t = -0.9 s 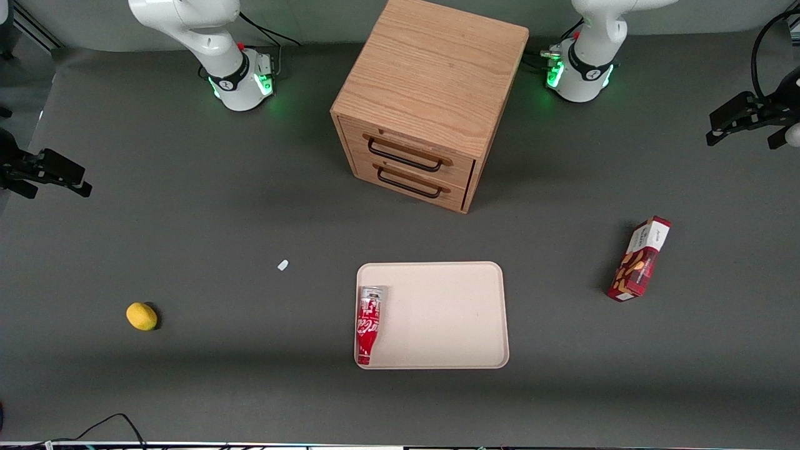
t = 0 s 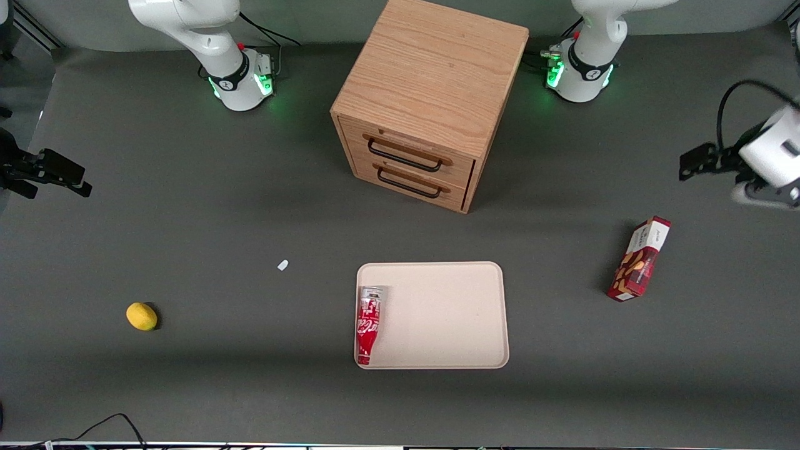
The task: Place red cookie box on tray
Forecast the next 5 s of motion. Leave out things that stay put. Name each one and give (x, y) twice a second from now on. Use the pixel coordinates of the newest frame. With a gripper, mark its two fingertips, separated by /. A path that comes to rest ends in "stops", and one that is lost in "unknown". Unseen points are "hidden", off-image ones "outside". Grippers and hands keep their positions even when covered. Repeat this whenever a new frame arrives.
red cookie box: (639, 259) (639, 259) (639, 259) (639, 259) (638, 260) (647, 258) (652, 245) (609, 239) (535, 274) (507, 301) (500, 303)
gripper: (682, 177)/(734, 182) (650, 234)/(693, 247) (633, 245)/(669, 261) (624, 251)/(657, 266) (632, 258)/(640, 261) (637, 259)/(643, 262) (661, 246)/(669, 248) (607, 238)/(615, 238) (528, 275)/(536, 274) (496, 304)/(503, 304) (489, 304)/(495, 304)

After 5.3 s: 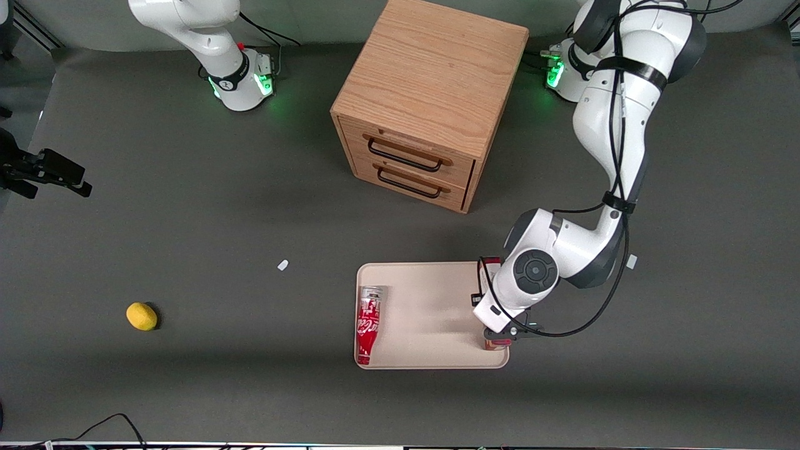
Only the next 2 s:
gripper: (491, 305)/(497, 304) (479, 312)/(508, 310) (477, 319)/(514, 315) (554, 310)/(596, 303) (671, 227)/(722, 225)

